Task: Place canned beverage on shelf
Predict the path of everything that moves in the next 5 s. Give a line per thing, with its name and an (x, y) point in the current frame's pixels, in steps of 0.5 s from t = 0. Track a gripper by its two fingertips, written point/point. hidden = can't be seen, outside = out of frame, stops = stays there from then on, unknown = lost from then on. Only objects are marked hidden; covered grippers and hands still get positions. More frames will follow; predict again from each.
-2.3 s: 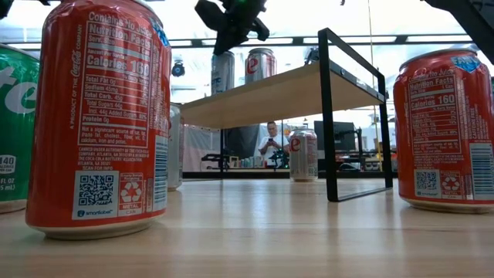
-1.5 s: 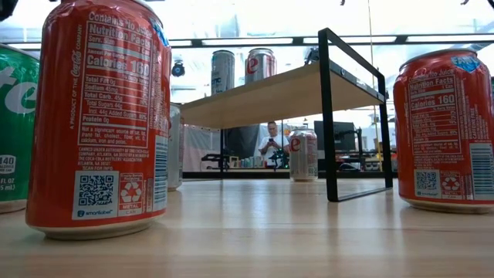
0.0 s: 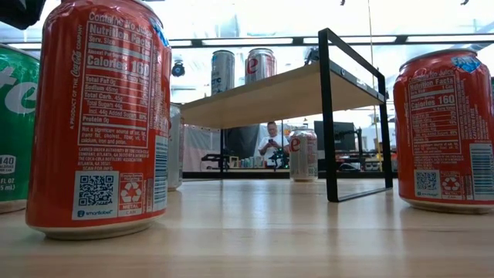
robot's right gripper: outside (260, 31)/(260, 31) (252, 50)/(252, 50) (236, 57)/(236, 57) (231, 53)/(231, 53) (228, 50)/(228, 50) (218, 35)/(218, 35) (222, 48)/(222, 48) (221, 38)/(221, 38) (210, 44)/(210, 44) (212, 50)/(212, 50)

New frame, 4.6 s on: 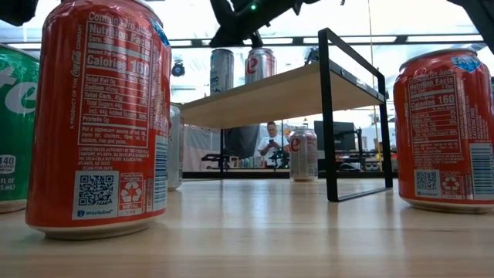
robot's right gripper: (211, 47)/(211, 47) (212, 49)/(212, 49) (212, 41)/(212, 41) (236, 47)/(236, 47) (232, 56)/(232, 56) (231, 55)/(231, 55) (244, 4)/(244, 4) outside outside (231, 19)/(231, 19) (235, 36)/(235, 36)

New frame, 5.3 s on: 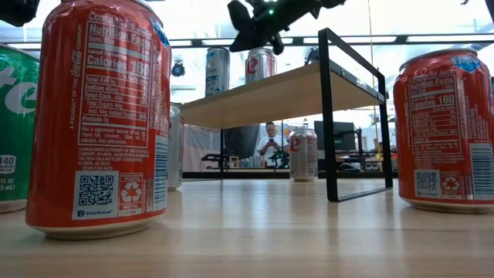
robot's left gripper: outside outside outside outside outside outside outside outside outside outside (153, 3)/outside
robot's right gripper: (232, 52)/(232, 52) (227, 49)/(227, 49) (231, 53)/(231, 53) (223, 55)/(223, 55) (231, 32)/(231, 32) outside outside outside outside outside outside

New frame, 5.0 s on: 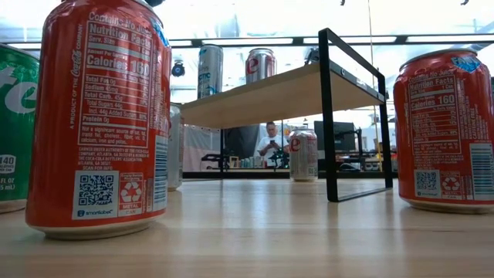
red Fanta can: (101, 118) (101, 118) (101, 118) (106, 101) (111, 84) (151, 47) (219, 4) (241, 1) (248, 8) (248, 26) (245, 38)
robot's left gripper: (153, 3)/outside (151, 24)/outside (154, 45)/outside (170, 96)/(117, 57) (177, 104)/(141, 67) (214, 9)/outside outside outside outside (248, 27)/(266, 5) (249, 40)/(268, 20)

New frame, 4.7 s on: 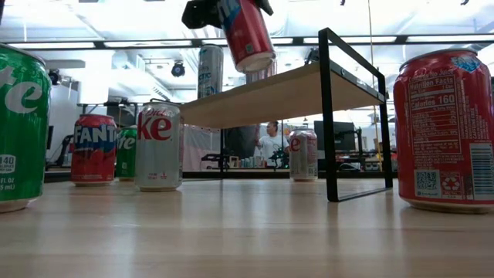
red Fanta can: (246, 33) (244, 42) (237, 46) (237, 49) (240, 52) stops
robot's left gripper: (248, 35)/(267, 13) (245, 42)/(265, 25) (241, 46)/(259, 32) (242, 55)/(260, 42) (240, 56)/(263, 40) (240, 14)/outside outside outside outside (212, 34)/(212, 34) (215, 48)/(215, 48)

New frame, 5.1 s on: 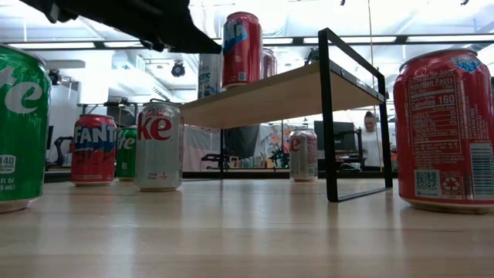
red Fanta can: (242, 51) (247, 52) (252, 53) (256, 53) (257, 54) (258, 54) (259, 55) (260, 55) (261, 56) (268, 56) (282, 56)
robot's left gripper: (218, 49)/(218, 49) (225, 50)/(225, 50) (234, 47)/(234, 47) (236, 48)/(236, 48) (238, 49)/(238, 49) (239, 47)/(239, 47) (242, 45)/(242, 45) (242, 47)/(242, 47) (234, 62)/(234, 62) (247, 62)/(247, 62) (267, 58)/(267, 58)
robot's right gripper: outside (294, 2)/(294, 2) (294, 2)/(294, 2) (294, 2)/(294, 2) (294, 2)/(294, 2) (294, 2)/(294, 2) (294, 2)/(294, 2) (294, 2)/(294, 2) (293, 4)/(293, 4) (292, 10)/(292, 10) (292, 10)/(292, 10)

